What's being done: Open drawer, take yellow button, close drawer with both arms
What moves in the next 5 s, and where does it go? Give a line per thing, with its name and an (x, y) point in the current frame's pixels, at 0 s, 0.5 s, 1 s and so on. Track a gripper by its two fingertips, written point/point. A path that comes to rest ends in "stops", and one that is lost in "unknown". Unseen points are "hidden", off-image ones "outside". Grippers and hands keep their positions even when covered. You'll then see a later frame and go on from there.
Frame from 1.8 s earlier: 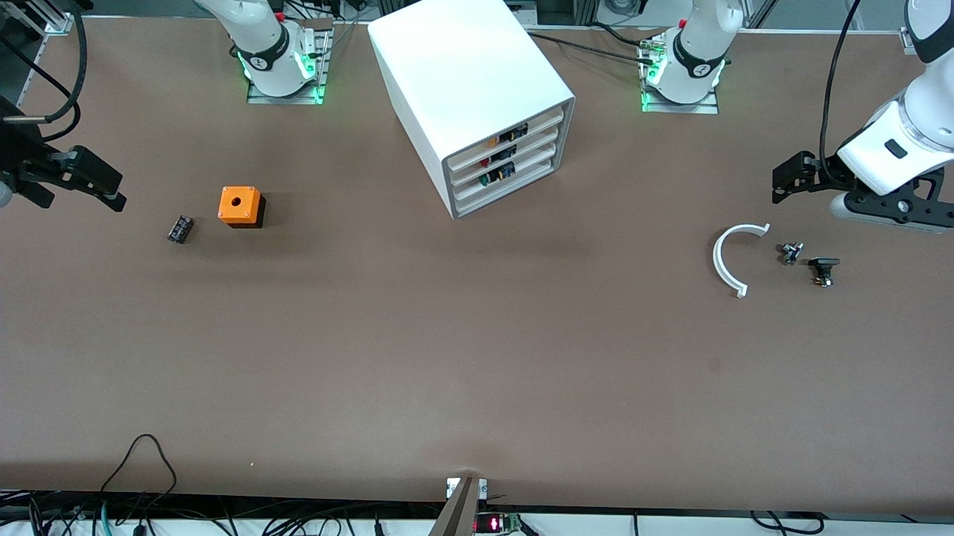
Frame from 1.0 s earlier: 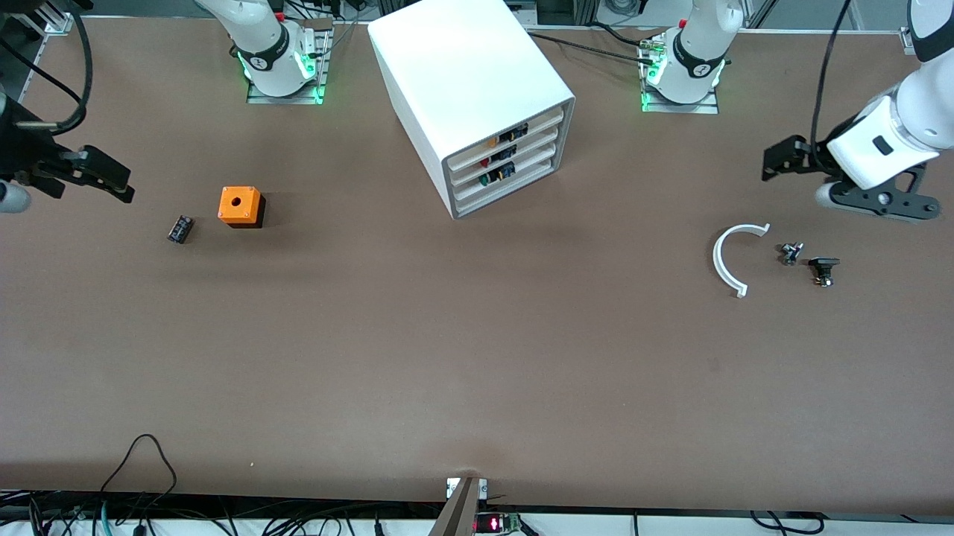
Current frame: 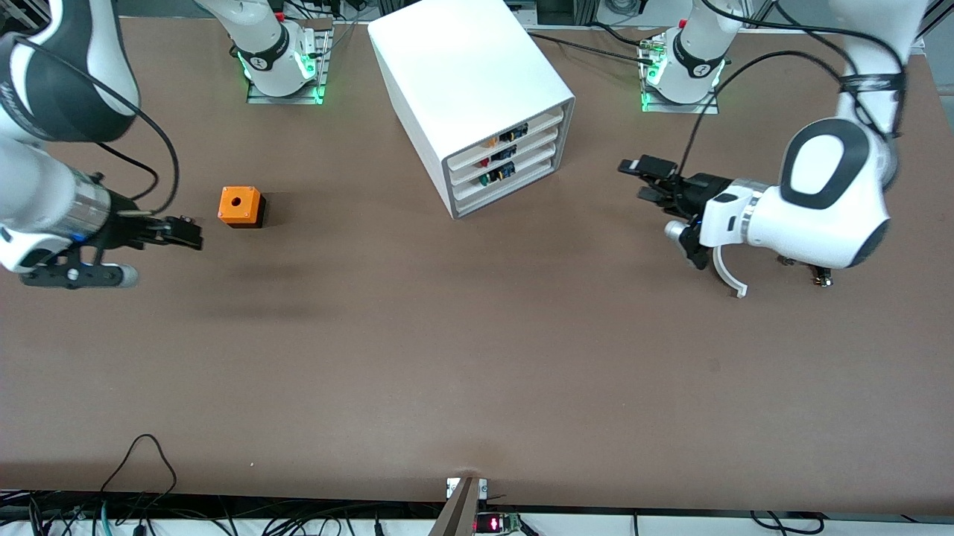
white top drawer: (484, 101) (484, 101) (484, 101) (484, 101) (484, 101) (484, 101) (494, 120) (522, 167) (527, 177) stops
yellow button with black body: (508, 136) (508, 136) (508, 136) (508, 136) (508, 136) (508, 136) (518, 154) (546, 201) (551, 210) stops
robot's left gripper: (619, 166)/(636, 191) (575, 142)/(580, 165) (566, 136)/(566, 159) (539, 128)/(539, 147) (535, 121)/(536, 138) (530, 122)/(530, 126) (542, 147)/(541, 151) (571, 196)/(571, 200) (579, 200)/(579, 215) (613, 206)/(623, 231) (655, 222)/(682, 245)
robot's right gripper: (146, 244)/(199, 245) (202, 250)/(251, 260) (221, 251)/(269, 266) (246, 261)/(292, 283) (271, 266)/(314, 291) (294, 267)/(334, 297) (331, 261)/(368, 293) (402, 241)/(437, 275) (465, 220)/(498, 254) (524, 202)/(553, 235) (541, 195)/(568, 226)

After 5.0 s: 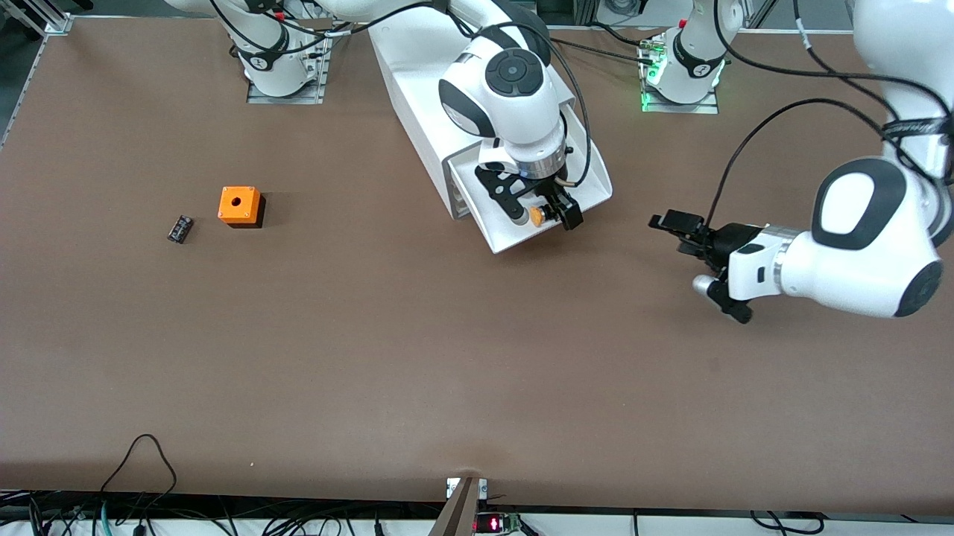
white top drawer: (528, 177) (528, 177) (528, 177) (528, 177) (528, 177) (528, 177) (522, 168) (504, 136) (489, 111) (484, 101) (484, 101)
yellow button with black body: (553, 210) (553, 211) (547, 214) (497, 225) (406, 255) (319, 283) (245, 309) (232, 316) stops
robot's left gripper: (652, 221)/(678, 245) (710, 235)/(754, 261) (733, 244)/(784, 268) (698, 264)/(749, 267) (611, 286)/(656, 276) (561, 270)/(603, 254) (533, 238)/(574, 221) (513, 203)/(555, 190) (495, 176)/(536, 165) (492, 169)/(533, 158) (493, 168)/(533, 157)
robot's right gripper: (541, 195)/(568, 226) (550, 206)/(562, 221) (546, 210)/(558, 224) (503, 217)/(518, 231) (403, 243)/(424, 252) (306, 277)/(328, 279) (233, 304)/(254, 300) (224, 315)/(243, 310) (219, 312)/(236, 309) (223, 315)/(243, 311) (196, 325)/(236, 316)

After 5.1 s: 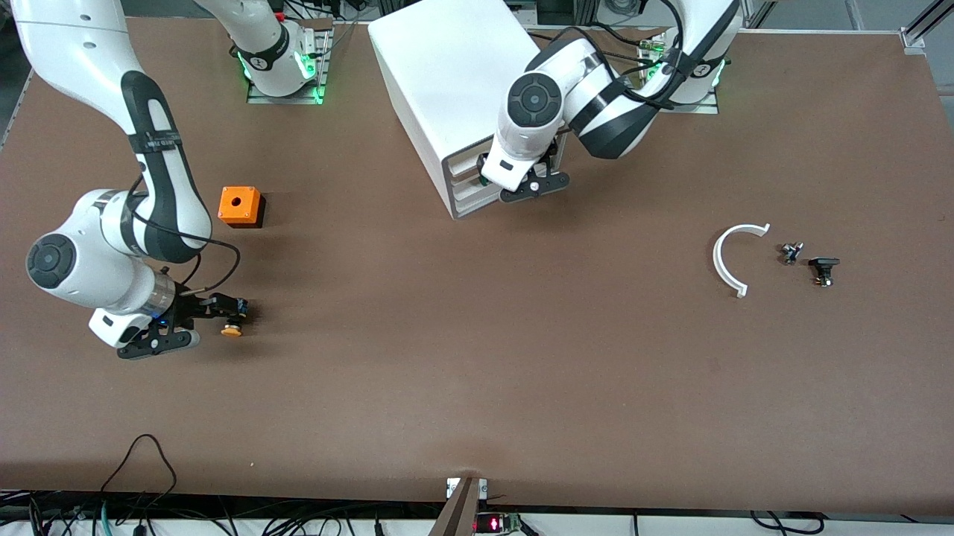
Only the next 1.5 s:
robot's left gripper: (493, 170)/(534, 158) (556, 214)/(602, 206) (685, 226)/(735, 231) (778, 226)/(836, 227)
robot's right gripper: (192, 324)/(233, 316) (167, 308)/(214, 302) (122, 263)/(174, 260) (69, 209)/(128, 209)

